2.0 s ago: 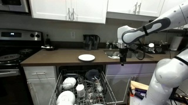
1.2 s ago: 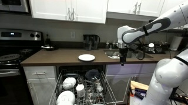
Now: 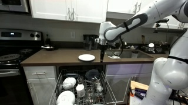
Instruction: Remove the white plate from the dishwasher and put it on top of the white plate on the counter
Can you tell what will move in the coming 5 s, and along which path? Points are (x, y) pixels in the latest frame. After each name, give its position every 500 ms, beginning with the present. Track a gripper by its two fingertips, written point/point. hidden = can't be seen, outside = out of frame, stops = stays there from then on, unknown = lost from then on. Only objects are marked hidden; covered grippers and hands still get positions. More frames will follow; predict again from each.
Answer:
gripper: (102, 58)/(101, 62) (93, 64)/(94, 68) (89, 70)/(91, 75) (87, 73)/(90, 79) (86, 73)/(88, 79) (81, 80)/(82, 87) (80, 91)/(81, 98) (82, 92)/(84, 98) (83, 94)/(85, 99) (84, 99)/outside (86, 102)/outside

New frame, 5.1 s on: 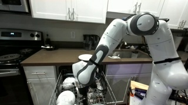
white plate: (97, 104) (97, 104) (97, 104) (97, 104) (97, 104) (96, 104) (95, 104) (95, 104) (95, 103) (95, 101) (94, 98)
gripper: (87, 102)/outside (88, 104)/outside (91, 104)/outside outside outside outside (92, 103)/(92, 104) (92, 101)/(92, 101) (94, 99)/(94, 100) (94, 96)/(94, 96) (94, 92)/(95, 92)

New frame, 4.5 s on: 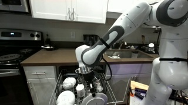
white plate: (95, 101) (94, 98) (93, 94) (93, 95) (94, 93) (93, 85) (91, 79) (90, 75) (88, 72) (87, 70) (86, 69)
gripper: (94, 96)/(94, 96) (94, 92)/(94, 92) (92, 91)/(93, 91) (93, 92)/(93, 92) (94, 91)/(94, 91) (94, 86)/(94, 86) (93, 78)/(93, 79) (93, 79)/(93, 79) (90, 75)/(90, 76) (87, 72)/(87, 73) (86, 70)/(86, 71)

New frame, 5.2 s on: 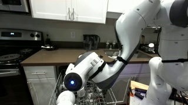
white plate: (85, 69) (83, 68) (77, 66) (76, 66) (78, 65) (81, 64) (83, 62) (86, 59) (87, 59) stops
gripper: (86, 70)/(86, 71) (83, 70)/(83, 71) (78, 70)/(78, 70) (77, 71)/(77, 71) (78, 71)/(78, 72) (81, 70)/(81, 70) (86, 66)/(86, 67) (88, 64)/(88, 65) (88, 65)/(88, 65) (88, 64)/(88, 65) (89, 61)/(89, 61)

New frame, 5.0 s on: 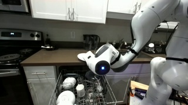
gripper: (89, 61)/(89, 61) (89, 59)/(89, 60) (91, 58)/(91, 58) (91, 58)/(91, 59) (91, 58)/(91, 59) (87, 56)/(87, 56) (86, 56)/(86, 57) (86, 57)/(86, 57) (87, 57)/(87, 58) (86, 59)/(86, 60) (86, 59)/(86, 60)

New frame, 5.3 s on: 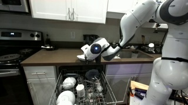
gripper: (86, 59)/(86, 59) (87, 59)/(87, 59) (87, 59)/(87, 59) (87, 58)/(87, 59) (88, 57)/(88, 57) (86, 56)/(86, 57) (86, 57)/(86, 58) (86, 57)/(86, 57) (86, 57)/(86, 58) (87, 55)/(86, 60) (87, 55)/(86, 60)

